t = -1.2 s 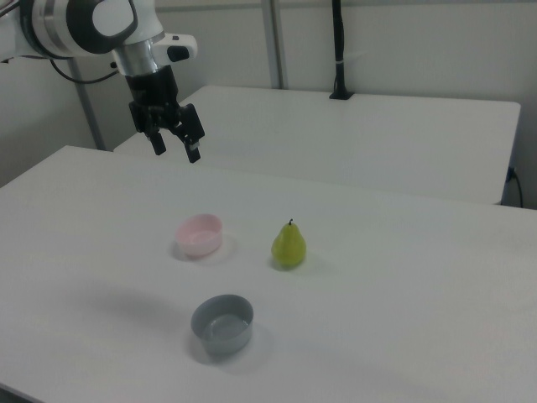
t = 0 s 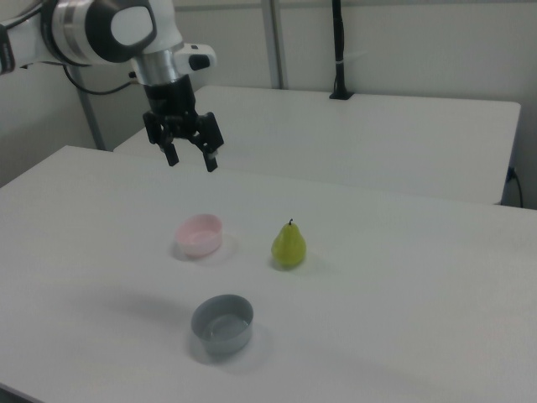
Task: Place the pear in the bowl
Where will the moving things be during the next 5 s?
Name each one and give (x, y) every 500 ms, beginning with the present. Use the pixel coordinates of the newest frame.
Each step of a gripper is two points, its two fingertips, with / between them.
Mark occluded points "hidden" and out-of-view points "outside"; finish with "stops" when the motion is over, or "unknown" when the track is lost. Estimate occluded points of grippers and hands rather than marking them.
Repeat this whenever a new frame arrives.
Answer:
green pear: (289, 246) (289, 246) (289, 246) (289, 246) (289, 246) (289, 246) (280, 214) (265, 186) (219, 178) (180, 173) (174, 189)
gripper: (213, 170)/(178, 165) (265, 194)/(230, 188) (293, 224)/(260, 218) (303, 240)/(271, 233) (305, 247)/(274, 241) (304, 249)/(280, 244) (302, 234)/(278, 229) (285, 187)/(260, 181) (246, 175)/(221, 171) (192, 175)/(169, 172) (188, 194)/(165, 192)

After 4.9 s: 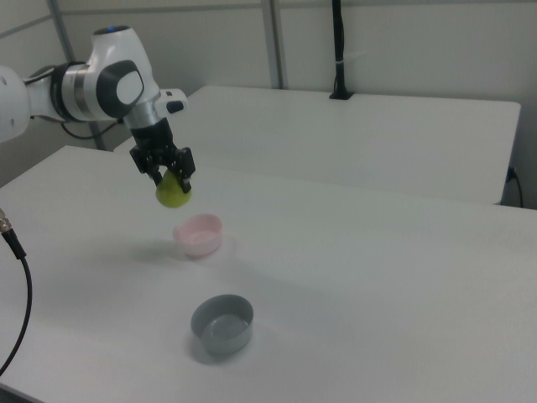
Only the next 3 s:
green pear: (173, 187) (180, 199) (187, 211) (194, 223) (195, 226) stops
gripper: (187, 191)/(164, 189) (196, 209)/(173, 207) (204, 215)/(181, 213) (208, 223)/(185, 220) (211, 226)/(185, 223) (214, 220)/(184, 216) (206, 196)/(176, 193)

